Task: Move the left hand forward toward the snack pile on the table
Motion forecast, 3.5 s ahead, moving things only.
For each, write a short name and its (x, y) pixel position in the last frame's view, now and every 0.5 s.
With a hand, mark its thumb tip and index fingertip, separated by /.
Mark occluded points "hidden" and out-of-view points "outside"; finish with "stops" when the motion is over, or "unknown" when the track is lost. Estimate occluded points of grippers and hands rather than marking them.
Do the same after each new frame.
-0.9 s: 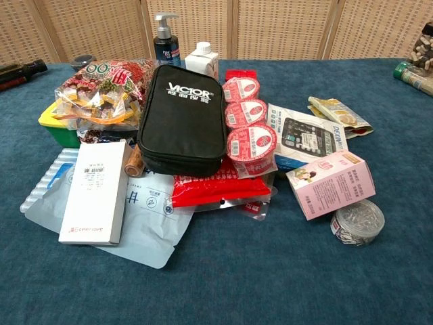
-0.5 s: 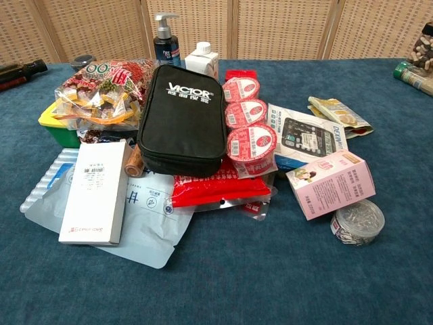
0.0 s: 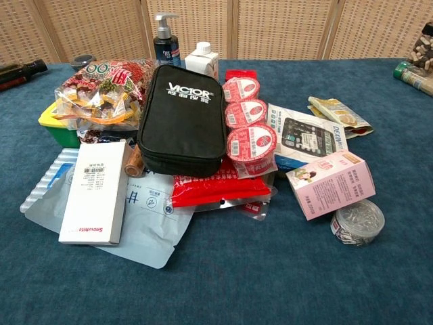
white Snowhite box: (95, 193) (95, 193) (95, 193) (95, 193) (95, 193) (77, 148) (59, 103) (41, 58)
five-fingered robot hand: outside (0, 184)/(62, 169) (28, 204)/(111, 192) (53, 206)/(138, 204) (64, 211)/(134, 215) (43, 158)/(118, 160) (23, 106)/(101, 105) (2, 54)/(85, 50)

